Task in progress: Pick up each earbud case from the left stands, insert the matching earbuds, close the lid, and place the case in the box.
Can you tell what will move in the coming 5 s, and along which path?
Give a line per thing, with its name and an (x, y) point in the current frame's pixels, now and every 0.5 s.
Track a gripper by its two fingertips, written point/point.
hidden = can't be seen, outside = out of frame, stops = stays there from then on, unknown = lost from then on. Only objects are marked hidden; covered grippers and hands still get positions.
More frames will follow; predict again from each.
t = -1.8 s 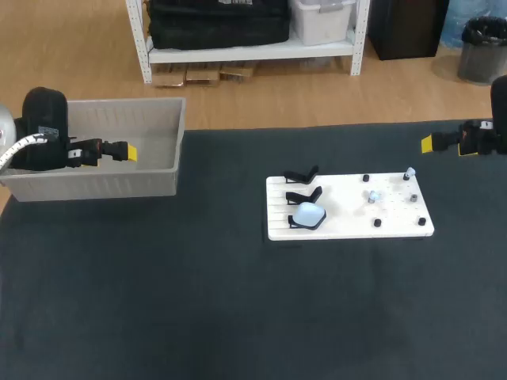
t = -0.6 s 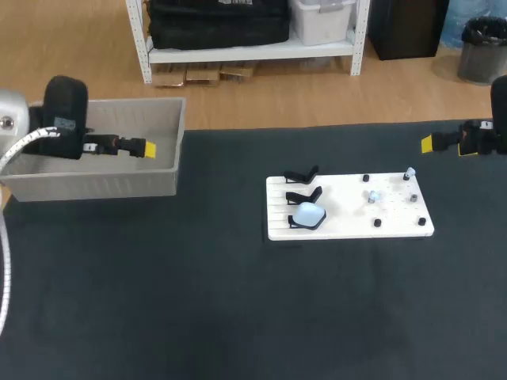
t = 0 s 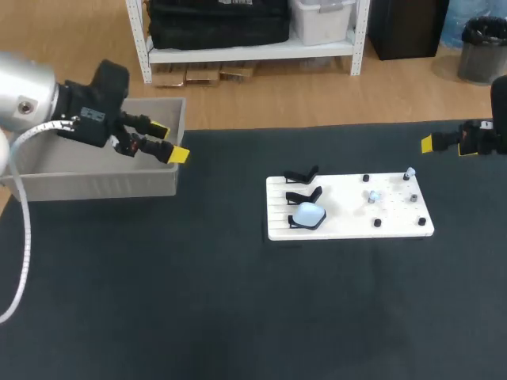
light blue earbud case: (309, 215) (309, 215) (309, 215) (309, 215) (309, 215) (309, 215) (309, 215) (309, 215) (309, 215) (310, 211) (310, 196)
robot's left gripper: (167, 134)/(185, 155) (210, 142)/(214, 173) (246, 160)/(245, 193) (268, 183)/(267, 209) (278, 197)/(278, 218) (290, 202)/(292, 222) (295, 204)/(297, 221) (299, 205)/(300, 222) (304, 205)/(305, 222) (305, 207)/(306, 219) (306, 203)/(306, 212)

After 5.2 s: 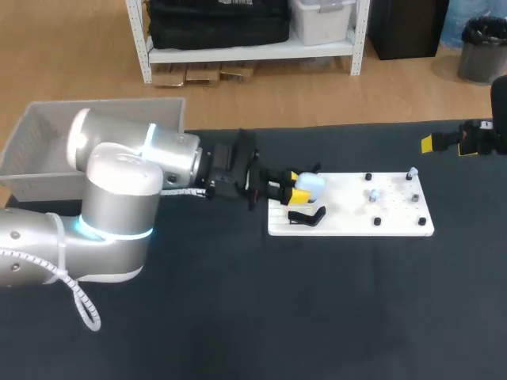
light blue earbud case: (310, 187) (296, 174) (294, 171) (293, 174) (296, 176) (300, 175) (304, 174) stops
robot's left gripper: (307, 188)/(308, 197) (292, 171)/(294, 180) (292, 172)/(293, 180) (291, 174)/(292, 183) (294, 177)/(295, 186) (302, 174)/(303, 183) stops
robot's right gripper: (425, 150)/(459, 153) (425, 150)/(459, 153) (425, 150)/(459, 153) (425, 150)/(459, 153) (421, 156)/(454, 157) (404, 176)/(436, 171) (383, 182)/(417, 175) (349, 189)/(384, 180) (322, 186)/(358, 179) (313, 185)/(348, 179) (311, 184)/(347, 179)

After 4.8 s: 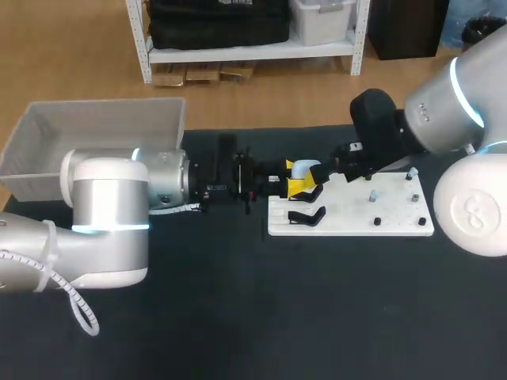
robot's right gripper: (311, 185)/(347, 180) (311, 182)/(347, 178) (311, 180)/(348, 176) (313, 171)/(349, 169) (333, 151)/(370, 147) (391, 154)/(432, 137) (403, 167)/(446, 146) (406, 177)/(446, 158) (401, 174)/(440, 156) (407, 178)/(432, 165) (407, 175)/(427, 166)

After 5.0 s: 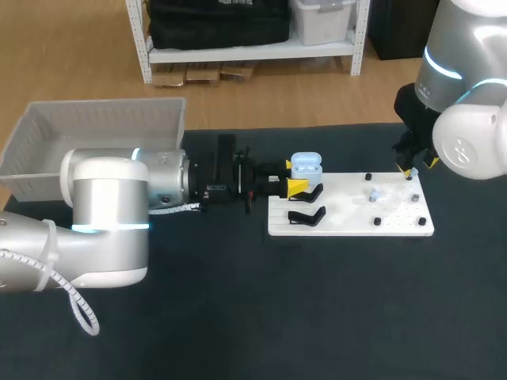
light blue earbud: (413, 173) (413, 173) (413, 173) (413, 173) hidden hidden hidden (409, 143) (383, 156) (356, 162) (340, 157)
robot's right gripper: (407, 175)/(427, 166) (404, 177)/(423, 169) (407, 178)/(423, 171) (407, 179)/(422, 173) (411, 179)/(419, 175) (414, 165)/(421, 162) (411, 149)/(419, 147) (405, 149)/(414, 147) (380, 156)/(390, 157) (339, 169)/(349, 170) (331, 163)/(341, 164)

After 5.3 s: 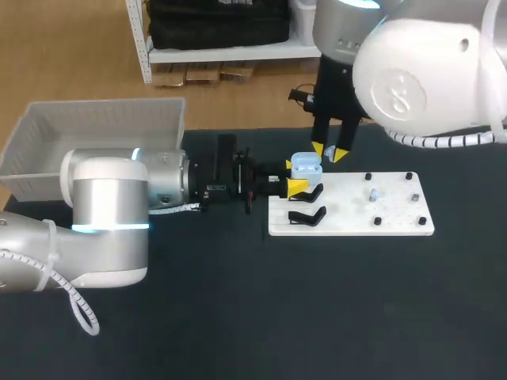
light blue earbud: (330, 154) (319, 158) (311, 158) (309, 159) (310, 159) (312, 160) (312, 162) (312, 165) stops
robot's right gripper: (327, 158)/(336, 160) (319, 161)/(328, 164) (311, 160)/(320, 163) (308, 161)/(316, 164) (310, 161)/(318, 165) (311, 163)/(320, 166) (310, 165)/(319, 168) (311, 167)/(319, 170) (303, 166)/(323, 174) (322, 146)/(343, 153) (387, 154)/(411, 158)

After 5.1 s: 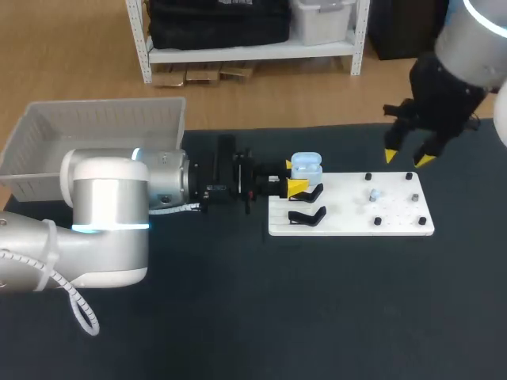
light blue earbud: (375, 195) (375, 195) (375, 195) (375, 195) (375, 195) (375, 195) (375, 195) (375, 195) (377, 183) (382, 164) (386, 148)
robot's right gripper: (391, 160)/(415, 164) (379, 177)/(408, 178) (372, 191)/(394, 194) (368, 191)/(390, 195) (370, 194)/(389, 198) (370, 196)/(385, 199) (371, 196)/(385, 199) (371, 197)/(383, 200) (374, 196)/(382, 198) (378, 171)/(386, 172) (386, 145)/(395, 145)

